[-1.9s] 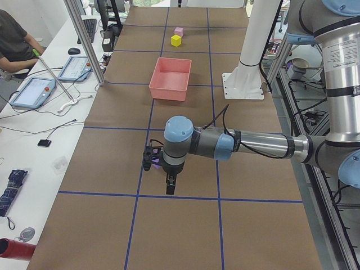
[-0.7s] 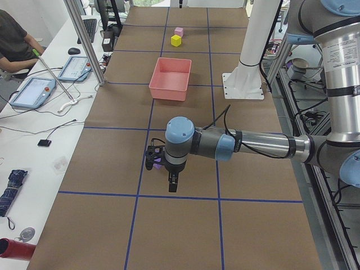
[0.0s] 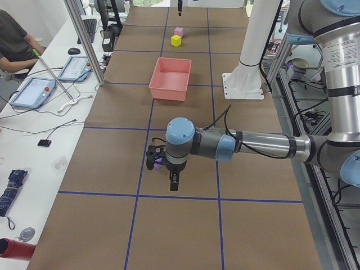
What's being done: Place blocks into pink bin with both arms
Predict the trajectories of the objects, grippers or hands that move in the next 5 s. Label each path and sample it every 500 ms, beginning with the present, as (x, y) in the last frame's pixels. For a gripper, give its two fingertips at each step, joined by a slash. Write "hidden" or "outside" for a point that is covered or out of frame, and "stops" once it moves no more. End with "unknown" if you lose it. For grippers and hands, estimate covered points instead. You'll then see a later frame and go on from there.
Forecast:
pink block: (179, 32) (179, 32) (179, 32) (179, 32) (179, 32) (177, 30) (175, 28) (172, 25) (174, 38) (177, 57) (175, 64)
robot's left gripper: (173, 188)/(174, 168) (173, 187)/(174, 167) (172, 186)/(174, 167) (172, 185)/(173, 166) (172, 185)/(173, 165) (172, 185)/(173, 165) (172, 169)/(172, 151) (177, 155)/(173, 139) (179, 146)/(172, 133) stops
robot's right gripper: (180, 16)/(181, 12) (177, 23)/(179, 19) (176, 31)/(179, 26) (177, 32)/(179, 27) (178, 34)/(181, 29) (179, 34)/(180, 31) (176, 31)/(178, 28) (171, 26)/(173, 24) (171, 43)/(175, 41) (176, 59)/(179, 57) (179, 64)/(181, 61)

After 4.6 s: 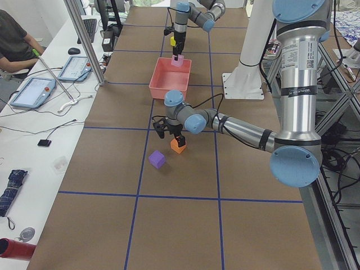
pink block: (177, 61) (175, 64) (173, 68) (171, 71) (171, 71) (171, 71) hidden hidden (171, 71) stops
orange block: (178, 145) (178, 145) (178, 145) (178, 145) (178, 145) (176, 133) (172, 90) (173, 79) (174, 78) (176, 79) (177, 81)
robot's left gripper: (180, 147)/(172, 135) (179, 147)/(170, 136) (181, 147)/(172, 137) (184, 147)/(175, 137) (184, 148)/(176, 139) (179, 130)/(174, 123) (175, 90)/(170, 84) (179, 74)/(175, 69) (178, 77)/(174, 72) (180, 80)/(177, 76) (181, 80)/(178, 76)
robot's right gripper: (177, 61)/(180, 58) (179, 65)/(181, 61) (177, 66)/(180, 62) (177, 66)/(180, 61) (173, 54)/(177, 50) (168, 38)/(172, 34) (168, 32)/(171, 27) (168, 33)/(172, 27) (170, 36)/(175, 30) (172, 40)/(177, 34) (173, 41)/(178, 35)

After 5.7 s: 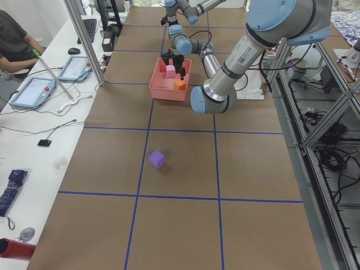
yellow block: hidden hidden hidden (176, 45) (180, 60) (181, 69) (182, 75) stops
purple block: (157, 159) (157, 159) (157, 159) (157, 159) (157, 159) (157, 159) (157, 159) (157, 159) (157, 159) (153, 141) (150, 113)
robot's left gripper: (182, 81)/(178, 74) (182, 78)/(177, 72) (177, 78)/(173, 70) (167, 100)/(166, 90) (158, 118)/(158, 107) (155, 136)/(154, 124) (157, 154)/(152, 142) (158, 163)/(152, 152) (159, 165)/(152, 154) (157, 159)/(151, 151) (151, 116)/(145, 110)
robot's right gripper: (174, 43)/(180, 37) (174, 43)/(177, 39) (168, 37)/(173, 34) (174, 52)/(179, 49) (181, 69)/(185, 65) (182, 73)/(186, 69) (180, 72)/(186, 67) (179, 70)/(185, 65) (178, 67)/(184, 62) (174, 59)/(180, 54) (170, 44)/(176, 39)

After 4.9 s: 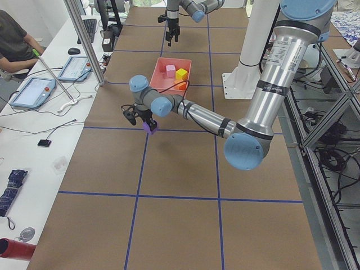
purple block: (150, 127) (153, 95) (158, 87) (163, 79) (165, 80) (165, 83) hidden hidden (165, 84) stops
robot's left gripper: (152, 130)/(147, 124) (161, 84)/(155, 79) (169, 74)/(164, 70) (167, 79)/(162, 75) (168, 82)/(163, 76) (171, 79)/(165, 70) (178, 102)/(177, 90) (160, 133)/(164, 119) (150, 167)/(156, 150) (156, 175)/(162, 157) (155, 177)/(161, 159)
robot's right gripper: (171, 47)/(177, 43) (171, 38)/(176, 34) (173, 38)/(177, 33) (173, 38)/(177, 33) (173, 38)/(177, 33) (172, 33)/(176, 28) (173, 20)/(174, 15) (175, 10)/(175, 6) stops

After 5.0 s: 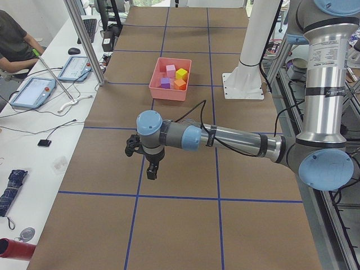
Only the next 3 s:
robot's left gripper: (155, 177)/(161, 159) (160, 192)/(166, 174) (165, 191)/(168, 172) stops

